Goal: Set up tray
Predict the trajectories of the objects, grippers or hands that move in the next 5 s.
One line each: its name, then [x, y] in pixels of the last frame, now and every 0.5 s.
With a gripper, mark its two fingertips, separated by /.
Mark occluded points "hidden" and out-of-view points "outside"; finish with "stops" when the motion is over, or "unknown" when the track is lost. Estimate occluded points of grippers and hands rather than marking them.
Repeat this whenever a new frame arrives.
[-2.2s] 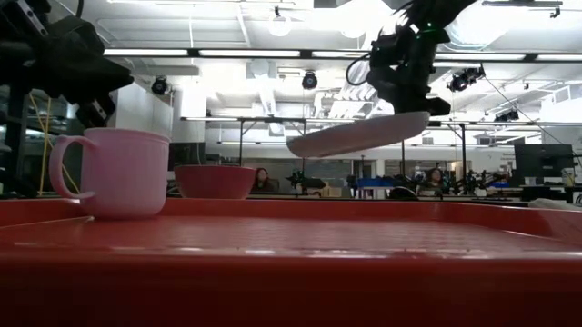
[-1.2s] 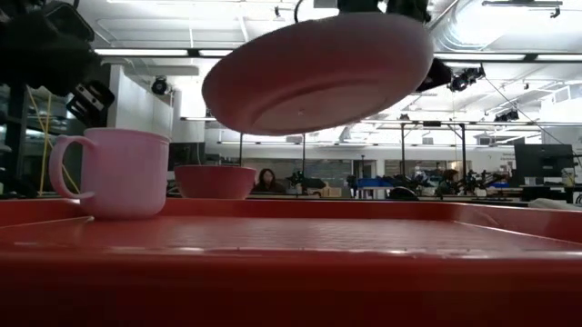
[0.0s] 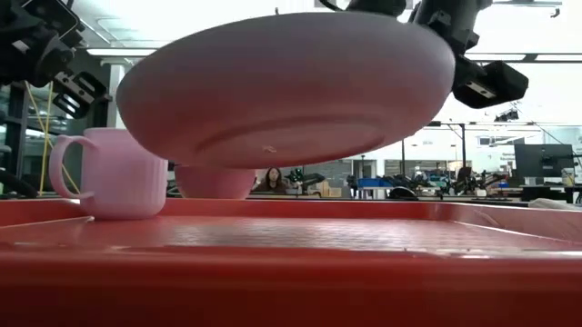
pink plate: [286, 91] [293, 114] [275, 152] [277, 183] [276, 183] [253, 202] [233, 206] [226, 206] stops
robot's left gripper: [47, 39]/[31, 25] [48, 38]/[31, 24] [39, 33]/[20, 20] [34, 31]/[14, 17] [34, 31]/[14, 17] [28, 28]/[7, 14] [28, 28]/[7, 14] [27, 28]/[6, 14] [18, 24]/outside [19, 23]/outside [21, 17]/outside
robot's right gripper: [404, 129]/[404, 129] [411, 152]/[411, 152] [399, 171]/[399, 171] [407, 194]/[407, 194] [406, 194]/[406, 194] [392, 187]/[397, 189] [379, 180]/[389, 186] [380, 178]/[388, 184] [370, 129]/[372, 131] [291, 65]/[291, 65] [283, 42]/[283, 42]

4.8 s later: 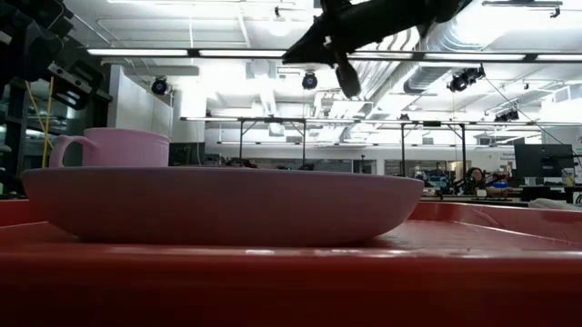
dark pink bowl: [215, 185] [215, 185] [215, 185] [215, 185] [215, 185] [215, 185] [215, 185] [219, 183] [224, 182] [228, 158] [233, 129]
robot's right gripper: [284, 56]/[284, 56] [281, 56]/[282, 60] [249, 100]/[257, 110] [251, 154]/[260, 160] [254, 160]/[263, 165] [252, 159]/[261, 164] [247, 175]/[256, 180] [251, 180]/[252, 181] [251, 180]/[251, 180] [253, 159]/[253, 159] [259, 132]/[259, 132]

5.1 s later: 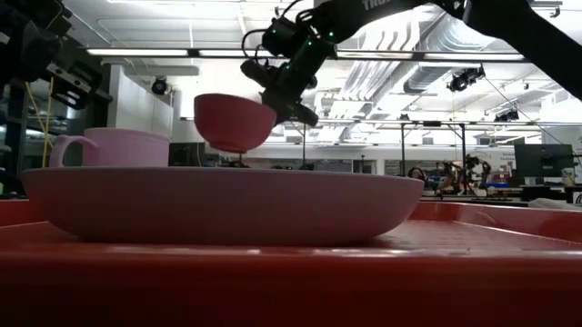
dark pink bowl: [234, 123] [239, 114] [245, 104] [250, 79] [260, 74] [273, 82] [271, 75] [265, 65] [263, 69] [253, 103] [243, 126]
robot's left gripper: [16, 23]/outside [5, 19]/outside outside outside outside outside outside stops
robot's right gripper: [259, 129]/[259, 129] [256, 121]/[256, 121] [276, 115]/[276, 115] [290, 93]/[290, 93] [306, 87]/[306, 87] [323, 91]/[323, 91] [322, 105]/[322, 105] [315, 106]/[315, 106] [311, 106]/[311, 106] [303, 140]/[303, 140] [302, 147]/[302, 147]

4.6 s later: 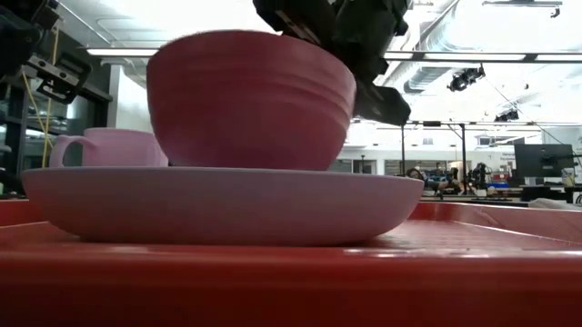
dark pink bowl: [250, 111] [242, 130] [235, 141] [230, 142] [225, 149] [220, 152] stops
robot's right gripper: [304, 145]/[304, 145] [299, 148]/[299, 148] [285, 160]/[285, 160] [285, 160]/[285, 160] [278, 155]/[282, 158] [271, 131]/[277, 135] [300, 110]/[305, 113] [436, 98]/[439, 99] [573, 106]/[577, 106] outside [553, 193]/outside

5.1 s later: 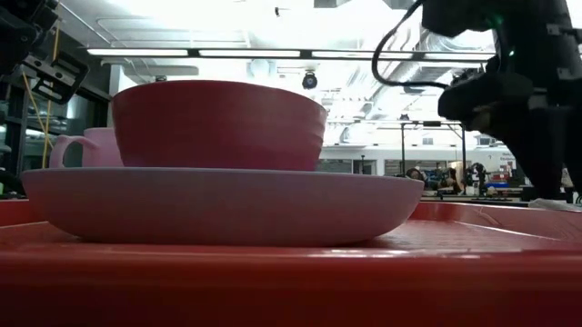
beige cloth napkin: [562, 208] [562, 208] [565, 210] [567, 210] [564, 208] [547, 188] [526, 173] [505, 166] [497, 173] [492, 184] [488, 195]
robot's right gripper: [552, 199]/outside [568, 229]/outside outside outside outside [541, 182]/[542, 182] [502, 152]/[502, 152] [454, 121]/[454, 121] [424, 141]/[424, 142] [391, 160]/[391, 160] [383, 161]/[383, 161]

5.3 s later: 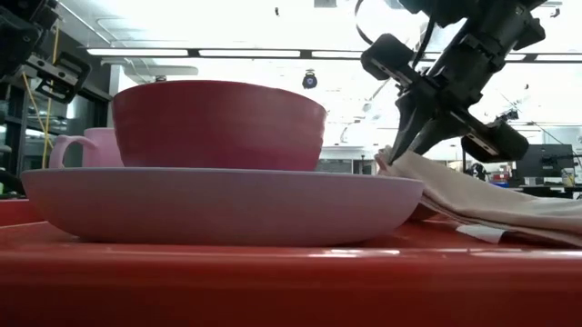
beige cloth napkin: [486, 202] [486, 204] [487, 207] [487, 210] [488, 214] [491, 219] [492, 220] [493, 220] [493, 220] [490, 222] [485, 225]
robot's right gripper: [391, 164]/[391, 164] [408, 138]/[408, 138] [398, 172]/[398, 172] [388, 184]/[388, 184] [373, 182]/[386, 188] [372, 176]/[388, 185] [444, 137]/[454, 145] [494, 138]/[504, 147] [523, 181]/[533, 190] [539, 215]/[550, 224] [505, 229]/[522, 238]

